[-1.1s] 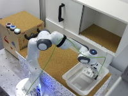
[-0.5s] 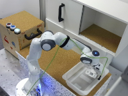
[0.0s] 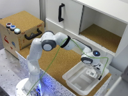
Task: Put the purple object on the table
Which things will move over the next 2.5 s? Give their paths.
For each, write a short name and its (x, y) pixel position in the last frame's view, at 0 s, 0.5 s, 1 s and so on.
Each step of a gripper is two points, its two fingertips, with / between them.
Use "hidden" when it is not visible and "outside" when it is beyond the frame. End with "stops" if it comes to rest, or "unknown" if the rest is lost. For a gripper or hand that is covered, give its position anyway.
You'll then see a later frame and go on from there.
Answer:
gripper: (97, 73)/(90, 70) (95, 74)/(92, 72) (94, 72)/(92, 70) (91, 62)/(89, 61) (84, 57)/(81, 55) (78, 57)/(76, 55)

